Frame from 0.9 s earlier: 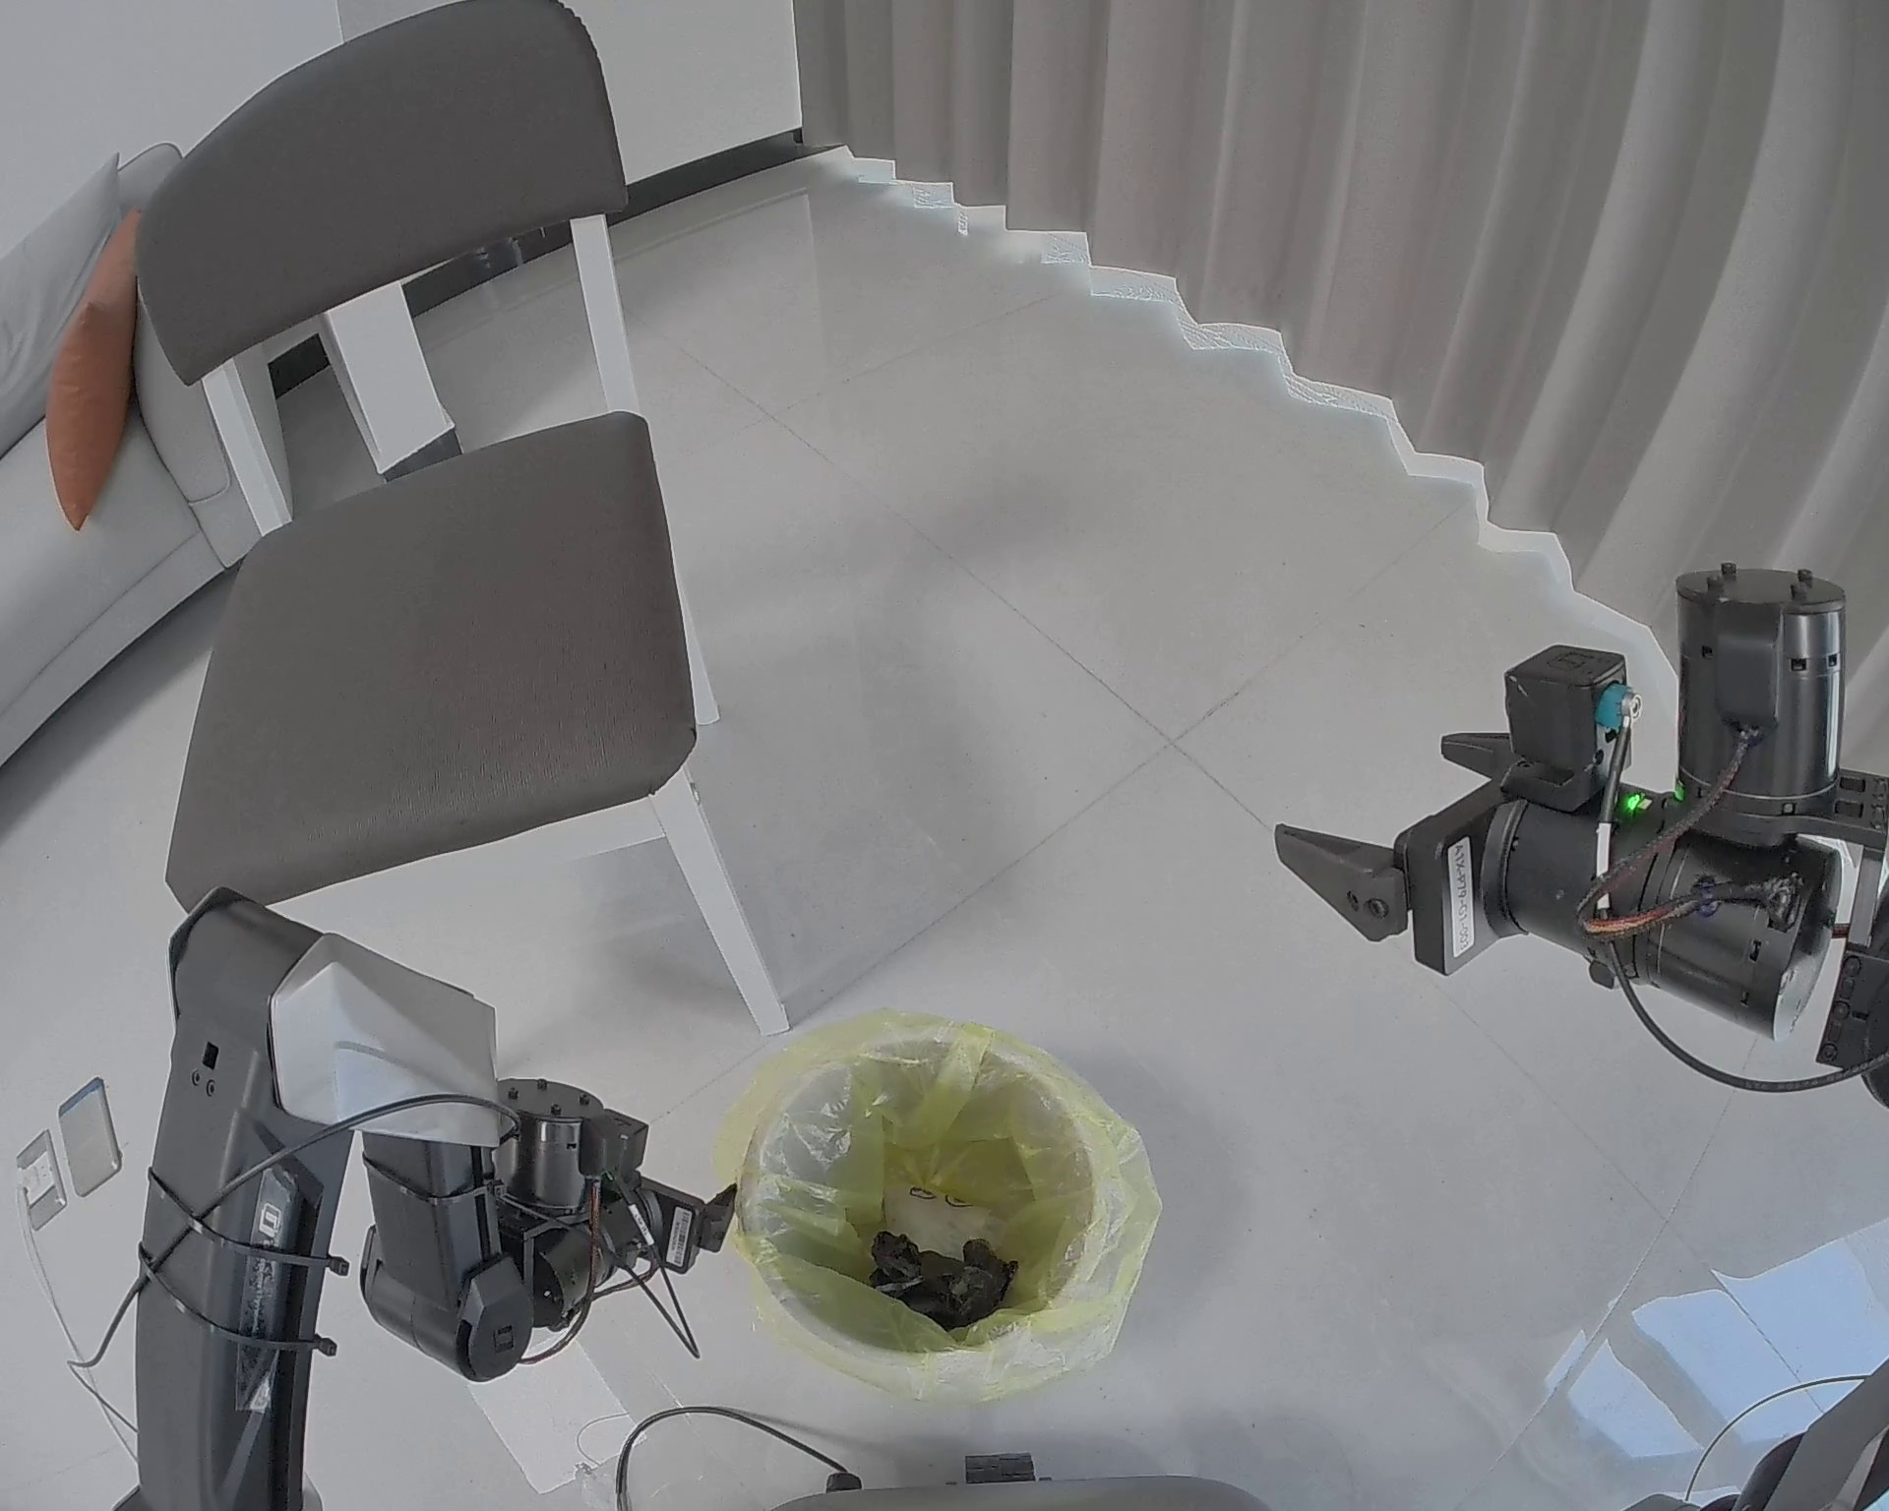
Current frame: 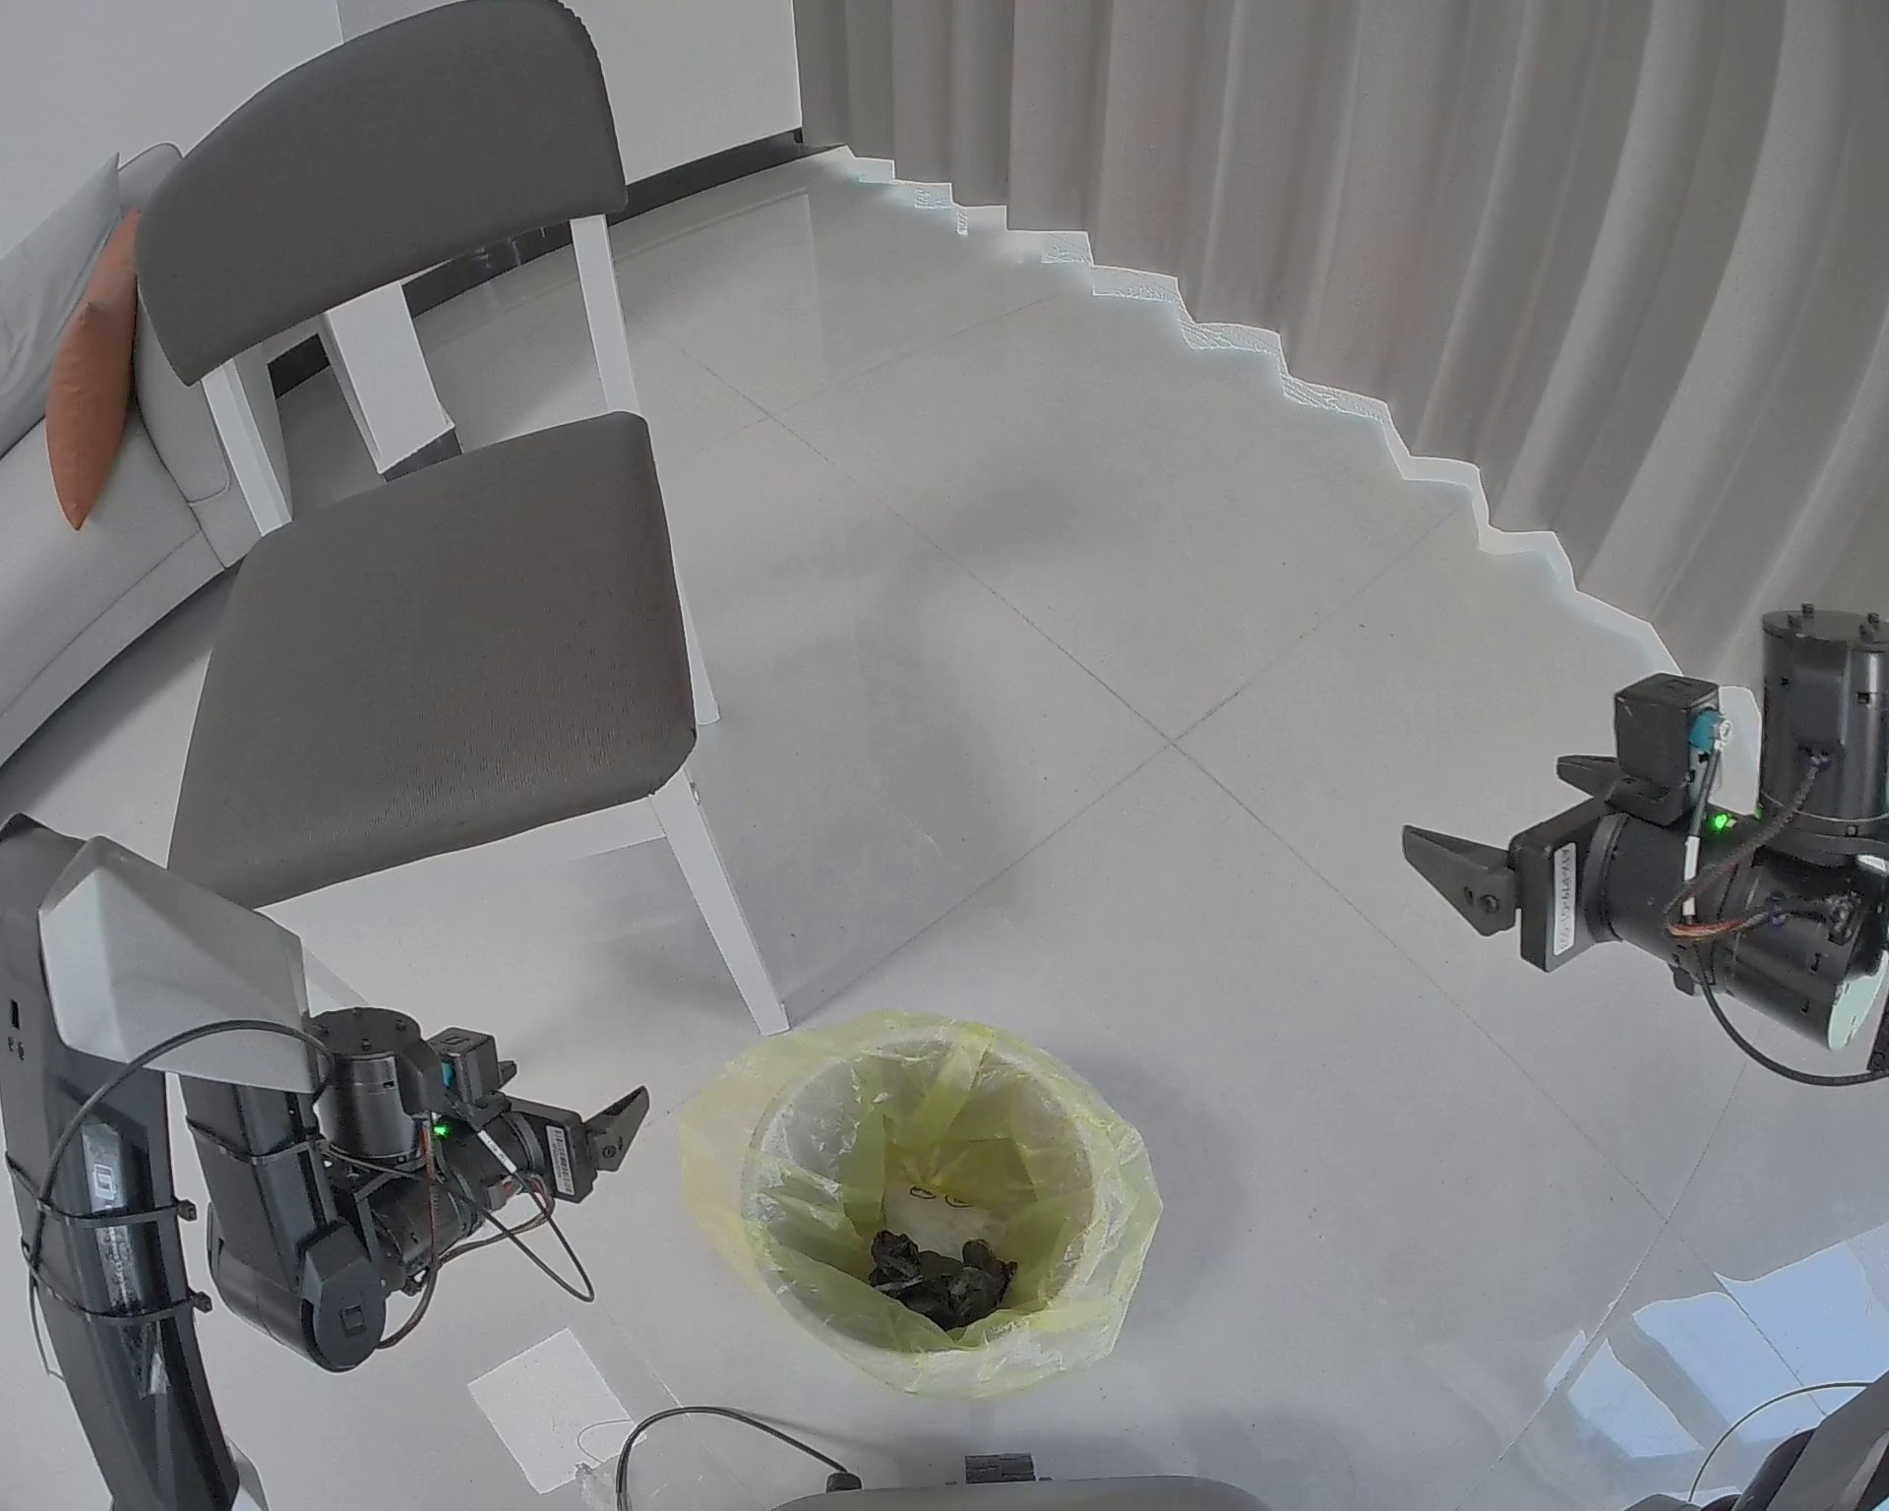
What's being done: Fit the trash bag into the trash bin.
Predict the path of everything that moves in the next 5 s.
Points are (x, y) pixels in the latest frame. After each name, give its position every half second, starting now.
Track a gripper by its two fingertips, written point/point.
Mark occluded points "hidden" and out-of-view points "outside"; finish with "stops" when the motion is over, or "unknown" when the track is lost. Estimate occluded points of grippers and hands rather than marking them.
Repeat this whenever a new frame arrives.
robot's left gripper: (520, 1075)/(645, 1105) (430, 985)/(561, 1004) (306, 934)/(435, 946) (217, 959)/(340, 977) (128, 946)/(241, 961) (221, 976)/(351, 1004) (265, 1036)/(420, 1079) (135, 1094)/(269, 1149) (39, 1170)/(153, 1226) (57, 1249)/(179, 1293) (77, 1265)/(199, 1311)
robot's right gripper: (1415, 826)/(1563, 766) (1655, 891)/(1784, 847) (1858, 1059)/outside (1861, 1184)/outside (1844, 1207)/outside (1865, 1194)/outside (1819, 1222)/outside (1791, 1265)/(1887, 1180) (1755, 1306)/(1850, 1216) (1792, 1254)/outside (1783, 1263)/(1882, 1197)

